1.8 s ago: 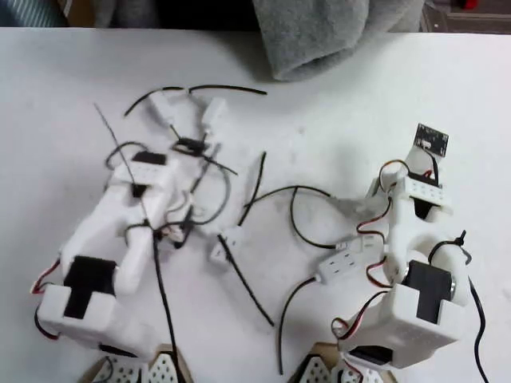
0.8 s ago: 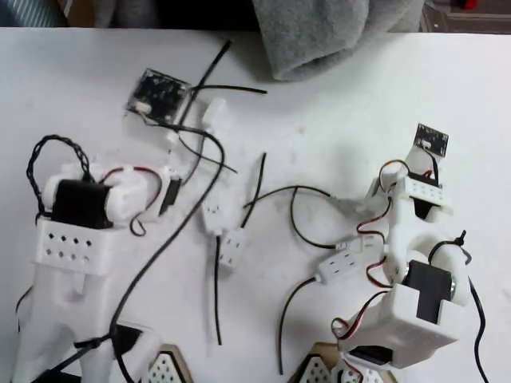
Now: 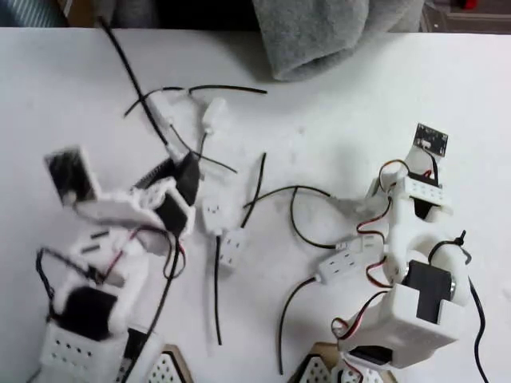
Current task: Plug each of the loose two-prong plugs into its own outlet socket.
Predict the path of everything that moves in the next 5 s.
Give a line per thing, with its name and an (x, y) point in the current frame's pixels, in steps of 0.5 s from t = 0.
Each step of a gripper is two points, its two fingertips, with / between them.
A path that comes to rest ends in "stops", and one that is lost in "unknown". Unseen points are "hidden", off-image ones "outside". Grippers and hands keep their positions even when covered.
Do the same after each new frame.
white plug with black cord: (154, 124) (150, 133) (149, 139) (148, 150) (145, 175) (160, 182) (174, 182) (171, 181) (164, 179) (157, 177) (153, 176)
left gripper: (182, 155)/(194, 152) (189, 152)/(197, 147) (192, 151)/(198, 146) (190, 151)/(196, 145) (184, 149)/(191, 144) (188, 150)/(195, 145) (191, 152)/(198, 146) (188, 151)/(194, 146) (179, 148)/(186, 143) (170, 146)/(176, 141) (166, 147)/(173, 142)
right gripper: (382, 225)/(390, 228) (386, 208)/(395, 211) (321, 190)/(331, 187) (242, 171)/(254, 164) (211, 157)/(225, 150) (203, 145)/(217, 139) (203, 141)/(216, 135) (199, 144)/(211, 139) (190, 142)/(201, 137) (182, 140)/(192, 135) (178, 140)/(188, 134)

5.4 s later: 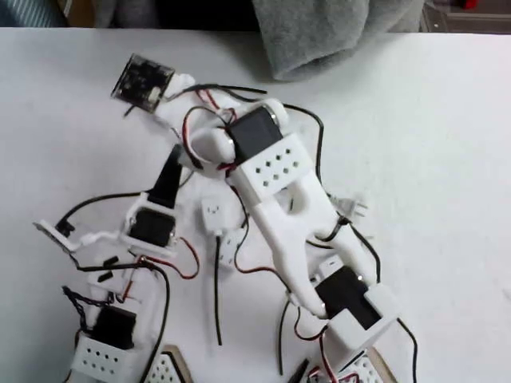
white plug with black cord: (157, 176) (162, 173) (166, 178) (163, 189) (156, 186) (177, 170) (200, 178) (222, 193) (244, 207) (242, 216) (250, 222)
left gripper: (173, 149)/(180, 144) (176, 152)/(183, 148) (179, 162)/(188, 159) (177, 175)/(188, 174) (166, 173)/(177, 172) (190, 169)/(200, 171) (209, 187)/(219, 190) (224, 209)/(233, 214) (239, 232)/(248, 238) (235, 243)/(244, 249) (238, 254)/(248, 261)
right gripper: (184, 144)/(198, 132) (253, 139)/(271, 124) (342, 166)/(358, 158) (372, 224)/(386, 224) (366, 252)/(378, 255) (365, 256)/(377, 259) (367, 256)/(379, 260) (371, 257)/(382, 260) stops

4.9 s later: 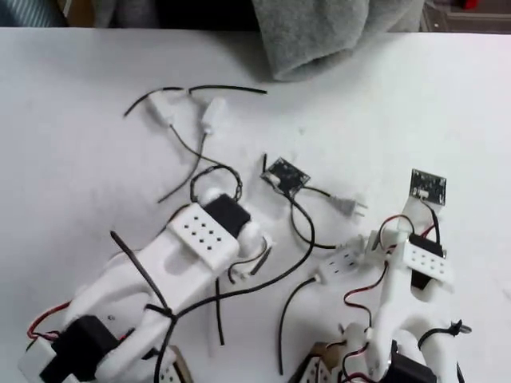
white plug with black cord: (254, 223) (235, 215) (235, 214) (236, 217) (234, 217) (230, 222) (228, 222) (226, 219) (224, 219) (227, 219) (230, 220)
white outlet socket with black cord: (239, 230) (232, 231) (228, 231) (229, 231) (228, 231) (226, 235) (224, 236) (220, 236) stops
white outlet socket with black cord: (216, 238) (200, 236) stops
left gripper: (241, 257)/(251, 264) (225, 243)/(236, 250) (216, 238)/(227, 243) (225, 245)/(236, 251) (219, 243)/(229, 249) (217, 250)/(228, 255) (216, 255)/(226, 262) (209, 246)/(250, 266) (200, 242)/(240, 255) (205, 245)/(243, 259) (212, 244)/(228, 252)

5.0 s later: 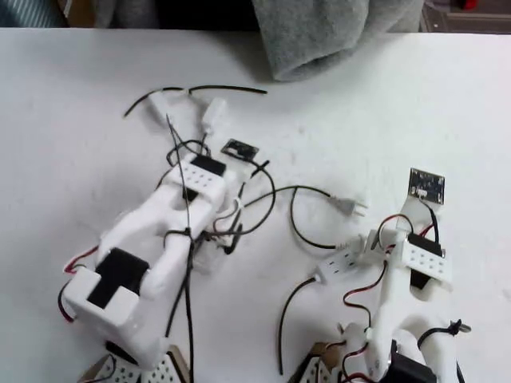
white plug with black cord: (230, 220) (234, 176) (201, 151) (168, 127) (141, 109) (133, 116) stops
white outlet socket with black cord: (219, 237) (224, 195) (196, 167) (168, 138) (145, 117) stops
left gripper: (212, 244)/(228, 252) (219, 204)/(234, 211) (190, 177)/(206, 183) (162, 150)/(178, 155) (134, 124)/(156, 127) (112, 99)/(156, 97) (113, 123)/(165, 132) (131, 153)/(183, 163) (149, 183)/(200, 194) (162, 199)/(213, 211) (173, 198)/(222, 212)

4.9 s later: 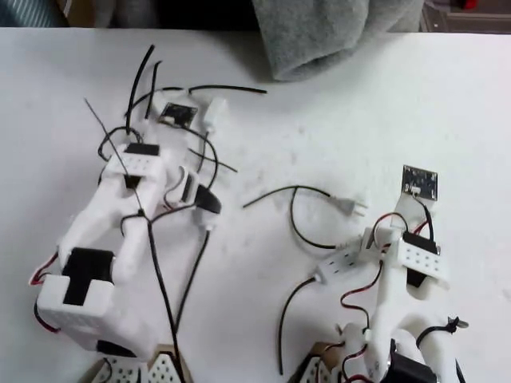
white outlet socket with black cord: (205, 232) (200, 233) (200, 233) (202, 233) (200, 232) (197, 232) (193, 233) (180, 232) (184, 231) stops
left gripper: (170, 196)/(220, 211) (185, 203)/(232, 219) (188, 203)/(232, 216) (190, 207)/(235, 226) (201, 213)/(250, 232) (198, 213)/(244, 232) (193, 218)/(225, 233) (173, 223)/(196, 231) (145, 224)/(190, 239) (130, 196)/(177, 212) (157, 196)/(202, 214)

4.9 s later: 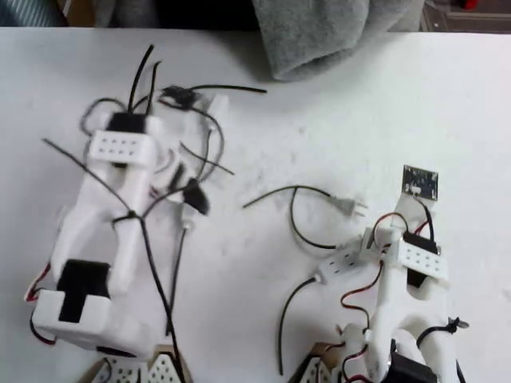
white outlet socket with black cord: (184, 229) (184, 229) (184, 229) (176, 228) (171, 227) stops
left gripper: (160, 197)/(207, 214) (145, 190)/(185, 215) (139, 183)/(182, 209) (142, 184)/(183, 210) (128, 170)/(169, 195) (98, 154)/(146, 177) (104, 188)/(157, 202) (131, 224)/(178, 225) (138, 223)/(180, 221) stops
right gripper: (368, 254)/(379, 258) (368, 254)/(379, 258) (368, 254)/(379, 258) (368, 254)/(379, 258) (368, 254)/(379, 258) (370, 254)/(381, 258) (380, 243)/(393, 244) (380, 210)/(390, 200) (351, 196)/(354, 175) (338, 205)/(341, 184) (339, 204)/(341, 188)

